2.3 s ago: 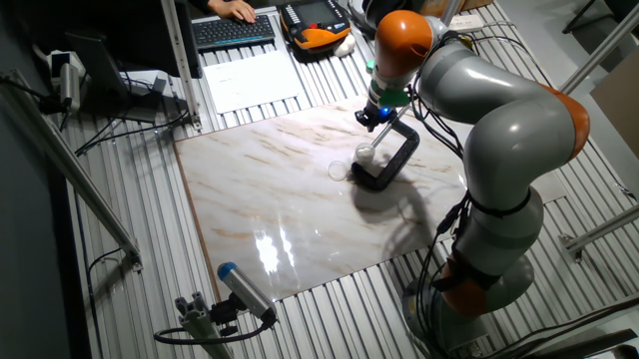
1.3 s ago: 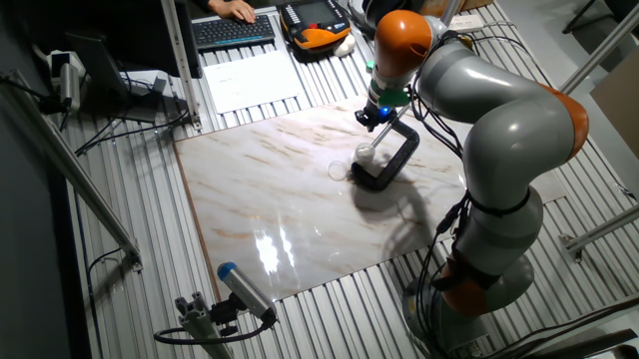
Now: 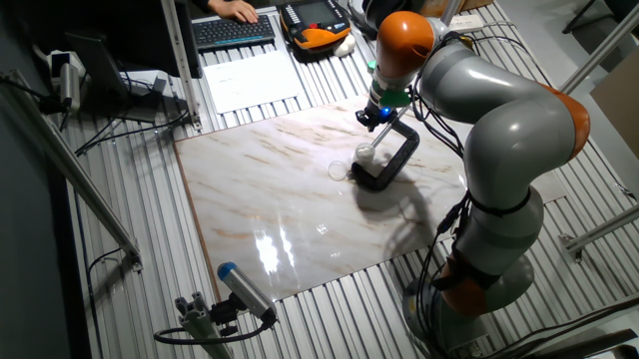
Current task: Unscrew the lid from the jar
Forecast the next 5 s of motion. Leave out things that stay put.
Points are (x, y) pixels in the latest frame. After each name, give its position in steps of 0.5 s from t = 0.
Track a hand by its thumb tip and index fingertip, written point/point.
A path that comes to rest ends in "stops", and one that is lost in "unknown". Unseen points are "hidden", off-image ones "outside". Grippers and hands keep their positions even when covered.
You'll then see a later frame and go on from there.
human hand: (244, 20)/(254, 22) (243, 19)/(252, 21) (234, 17)/(241, 16) (233, 15)/(239, 13) outside outside outside outside outside outside outside

